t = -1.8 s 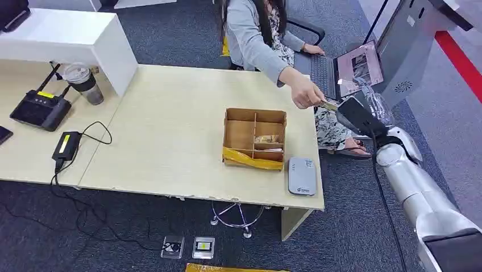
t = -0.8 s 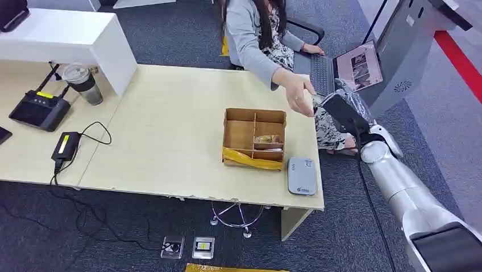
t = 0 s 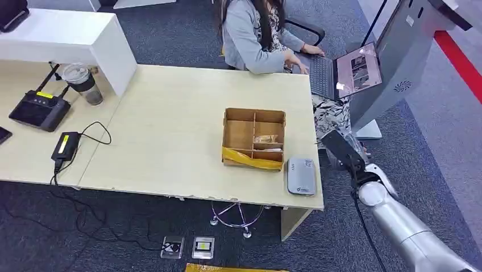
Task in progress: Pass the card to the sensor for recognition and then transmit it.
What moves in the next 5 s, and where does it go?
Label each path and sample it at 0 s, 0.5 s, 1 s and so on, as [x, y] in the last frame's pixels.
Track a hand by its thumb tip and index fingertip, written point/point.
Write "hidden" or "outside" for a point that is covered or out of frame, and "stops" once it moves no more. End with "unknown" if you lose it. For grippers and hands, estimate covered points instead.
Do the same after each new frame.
yellow printed card: [322, 142] hidden hidden hidden hidden hidden hidden [316, 133] [312, 93] [297, 90] [289, 92]
robot hand: [327, 143]/[328, 138] [295, 171]/[290, 167] [297, 171]/[292, 167] [303, 163]/[298, 159] [301, 173]/[296, 170] [302, 177]/[296, 174] [310, 167]/[304, 164] [319, 134]/[313, 130] [317, 93]/[313, 87] [304, 91]/[302, 81] [299, 96]/[297, 79]
human hand on the left: [304, 67]/[307, 74] [291, 69]/[293, 74] [291, 69]/[294, 74] [291, 69]/[294, 74] [291, 69]/[294, 74] [291, 69]/[294, 74] [292, 69]/[295, 74] [299, 67]/[300, 74] [301, 71]/[306, 83] [289, 83]/[299, 97] [286, 88]/[288, 98]

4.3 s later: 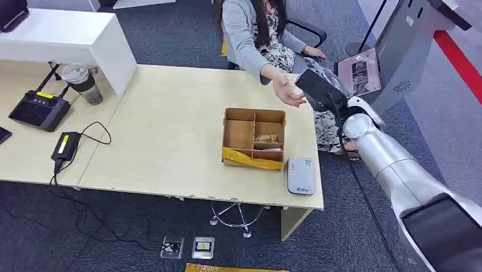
yellow printed card: [300, 89] [293, 91] [285, 94] hidden [234, 78] [234, 78] [241, 81] [270, 91] stops
robot hand: [306, 89]/[304, 81] [301, 94]/[299, 80] [295, 98]/[295, 78] [290, 104]/[287, 79] [284, 123]/[288, 98] [267, 156]/[270, 123] [251, 174]/[253, 133] [246, 173]/[248, 132] [245, 166]/[248, 127] [252, 156]/[254, 118] [252, 153]/[255, 117]
human hand on the left: [290, 81]/[304, 96] [287, 86]/[293, 98] [284, 91]/[282, 99] [268, 90]/[266, 98] [308, 60]/[315, 64] [300, 55]/[305, 60] [240, 75]/[249, 81] [267, 67]/[278, 70] [268, 3]/[271, 0] [266, 1]/[269, 0] [264, 1]/[267, 0]

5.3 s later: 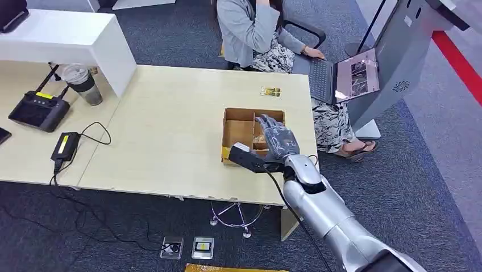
robot hand: [253, 153]/[256, 118] [256, 157]/[260, 125] [259, 161]/[264, 132] [253, 166]/[255, 136] [252, 165]/[256, 131] [252, 165]/[256, 131] [250, 165]/[253, 130] [248, 164]/[250, 128] [248, 160]/[250, 125] [250, 158]/[252, 124] [253, 158]/[256, 126]
human hand on the left: [264, 1]/[267, 0] [276, 36]/[280, 38] [288, 72]/[292, 75] stops

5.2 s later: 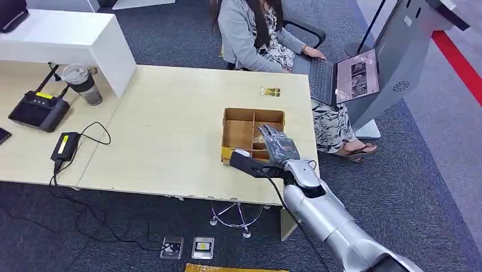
yellow printed card: [266, 139] [266, 139] [266, 147] [267, 140] hidden hidden [258, 88] hidden hidden [288, 101] [288, 101]
robot hand: [255, 159]/[258, 128] [259, 157]/[255, 140] [260, 153]/[257, 149] [260, 134]/[258, 125] [252, 90]/[248, 83] [255, 91]/[252, 83] [258, 92]/[255, 83] [251, 100]/[255, 74] [288, 100]/[298, 69] [390, 88]/[407, 72] [471, 159]/[481, 144]
human hand on the left: [288, 72]/[292, 75] [288, 72]/[292, 75] [288, 72]/[292, 75] [287, 72]/[292, 75] [283, 73]/[288, 77] [268, 80]/[272, 86] [252, 87]/[256, 95] [263, 92]/[265, 100] [274, 96]/[276, 104] [285, 97]/[289, 106] [285, 97]/[289, 106]

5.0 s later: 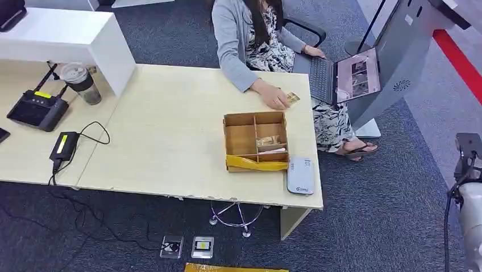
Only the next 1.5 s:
human hand on the left: [285, 97]/[289, 106] [291, 89]/[296, 96] [311, 59]/[322, 62] [306, 74]/[314, 80]

